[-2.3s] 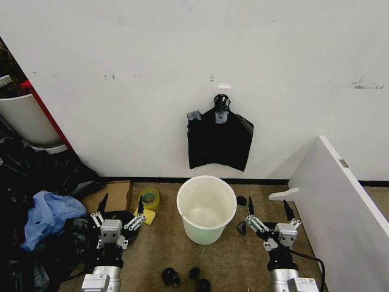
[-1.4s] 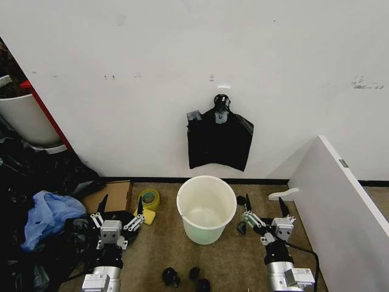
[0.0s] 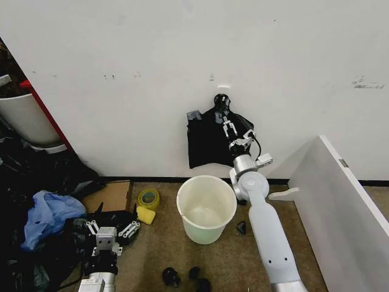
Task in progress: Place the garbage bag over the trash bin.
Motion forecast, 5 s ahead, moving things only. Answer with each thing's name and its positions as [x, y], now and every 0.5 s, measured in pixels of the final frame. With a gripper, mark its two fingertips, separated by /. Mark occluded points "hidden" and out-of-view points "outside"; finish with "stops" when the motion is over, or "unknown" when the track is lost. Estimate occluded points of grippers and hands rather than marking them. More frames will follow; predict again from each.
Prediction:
black garbage bag: [220, 137] [220, 137] [220, 137] [219, 137] [222, 148] [225, 162] [222, 162] [221, 156] [221, 150] stops
robot's left gripper: [104, 205]/[135, 206] [104, 207]/[135, 208] [104, 208]/[135, 208] [107, 208]/[137, 209] [113, 208]/[143, 208] [118, 206]/[147, 208] [122, 204]/[150, 206] [145, 167]/[171, 176] [186, 137]/[209, 149] [202, 144]/[221, 158] [201, 145]/[218, 157]
robot's right gripper: [228, 126]/[223, 114] [224, 122]/[221, 113] [222, 116]/[222, 115] [215, 139]/[214, 139] [213, 182]/[213, 182] [217, 215]/[216, 215] [217, 221]/[217, 221] [217, 190]/[217, 190] [221, 190]/[221, 190] stops

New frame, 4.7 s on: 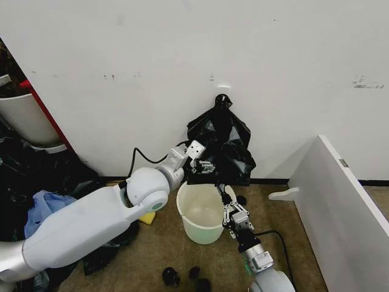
black garbage bag: [221, 150] [221, 151] [221, 151] [209, 148] [208, 146] [208, 145] [208, 145] [210, 147] [212, 156] [212, 173] [210, 186]
robot's left gripper: [199, 146]/[216, 159] [203, 147]/[215, 155] [205, 151]/[206, 151] [190, 128]/[190, 127] [183, 134]/[183, 133] [189, 135]/[189, 135] [189, 136]/[189, 136] [188, 138]/[188, 138] [188, 145]/[188, 145] [185, 155]/[185, 155] [191, 173]/[191, 173]
robot's right gripper: [221, 191]/[221, 191] [221, 189]/[221, 189] [222, 188]/[222, 188] [229, 182]/[226, 182] [256, 170]/[237, 175] [238, 156]/[217, 165] [231, 153]/[222, 157] [231, 153]/[231, 153] [246, 137]/[246, 138] [235, 160]/[235, 160] [236, 174]/[236, 174]

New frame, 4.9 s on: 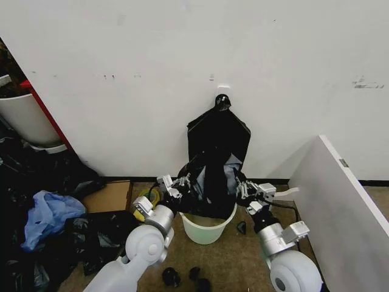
black garbage bag: [210, 184] [209, 195] [208, 205] [207, 212] [204, 213] [201, 211] stops
robot's left gripper: [191, 170]/[191, 170] [185, 194]/[185, 194] [173, 203]/[173, 203] [170, 214]/[170, 214] [167, 212]/[167, 212] [160, 205]/[160, 205] [156, 208]/[163, 206] [156, 218]/[173, 215] [150, 222]/[173, 223] [147, 224]/[171, 226] [152, 227]/[174, 225]
robot's right gripper: [235, 170]/[234, 170] [237, 202]/[237, 202] [245, 221]/[245, 221] [244, 233]/[244, 233] [245, 228]/[245, 228] [244, 226]/[244, 226] [241, 230]/[234, 232] [252, 228]/[231, 234] [258, 202]/[235, 209] [236, 179]/[220, 187] [226, 173]/[213, 180]

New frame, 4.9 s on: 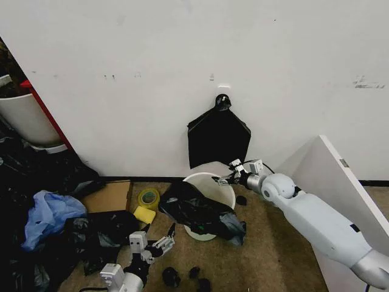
white plastic trash bin: [205, 206] [205, 206] [209, 206] [213, 205] [215, 211] [216, 218] stops
robot's right gripper: [227, 170]/[213, 178] [225, 178]/[218, 181] [219, 182]/[218, 183] [233, 183]/[232, 183] [240, 196]/[240, 196] [243, 217]/[242, 217] [253, 214]/[243, 210] [237, 190]/[213, 193] [203, 199]/[183, 210] [203, 206]/[195, 211] [206, 204]/[206, 205]

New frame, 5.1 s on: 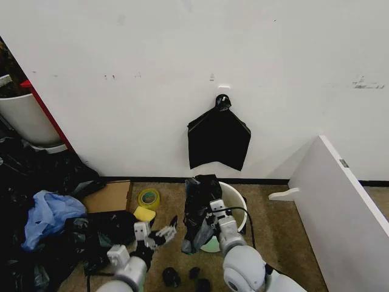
black garbage bag: [202, 213] [203, 210] [205, 209] [204, 210] [204, 210] [201, 201] [199, 197] [200, 199] [203, 203] [204, 212] [206, 220]
white plastic trash bin: [216, 217] [216, 217] [216, 217] [216, 217] [217, 219] [203, 207] [193, 199] [194, 200] [197, 204] [200, 213] [202, 222]
robot's left gripper: [155, 222]/[176, 219] [159, 211]/[179, 209] [172, 208]/[192, 208] [183, 200]/[198, 200] [190, 208]/[195, 209] [176, 196]/[177, 196] [163, 192]/[164, 192] [163, 192]/[164, 192] [170, 194]/[171, 194] [174, 203]/[174, 203] [173, 208]/[174, 208]
robot's right gripper: [210, 201]/[210, 201] [219, 202]/[219, 202] [224, 202]/[224, 202] [224, 206]/[224, 206] [224, 205]/[224, 205] [232, 196]/[232, 196] [247, 197]/[247, 197] [246, 194]/[239, 196] [219, 194]/[205, 212] [213, 192]/[200, 212] [205, 200]/[200, 209]

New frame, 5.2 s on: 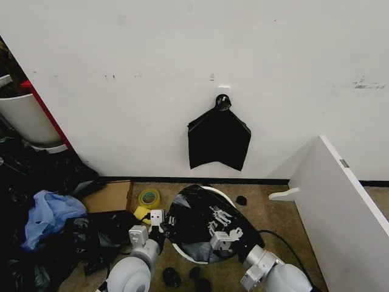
black garbage bag: [207, 224] [207, 224] [211, 220] [208, 217] [204, 215] [202, 213] [202, 212] [203, 213] [202, 213] [196, 210] [194, 208]
white plastic trash bin: [204, 225] [204, 224] [205, 226] [202, 222] [199, 218] [199, 216] [200, 216] [201, 217] [200, 214] [201, 209] [200, 210]
robot's left gripper: [175, 211]/[176, 211] [175, 205]/[175, 206] [178, 202]/[178, 202] [176, 199]/[176, 199] [171, 200]/[172, 200] [166, 201]/[167, 201] [170, 204]/[170, 204] [171, 204]/[172, 204] [171, 203]/[172, 203] stops
robot's right gripper: [202, 206]/[200, 210] [204, 202]/[204, 202] [228, 175]/[228, 175] [238, 182]/[238, 182] [245, 181]/[236, 179] [221, 205]/[200, 230] [211, 220]/[198, 245] [206, 231]/[201, 241] [200, 247]/[200, 247] [197, 257]/[197, 257] [206, 247]/[206, 247]

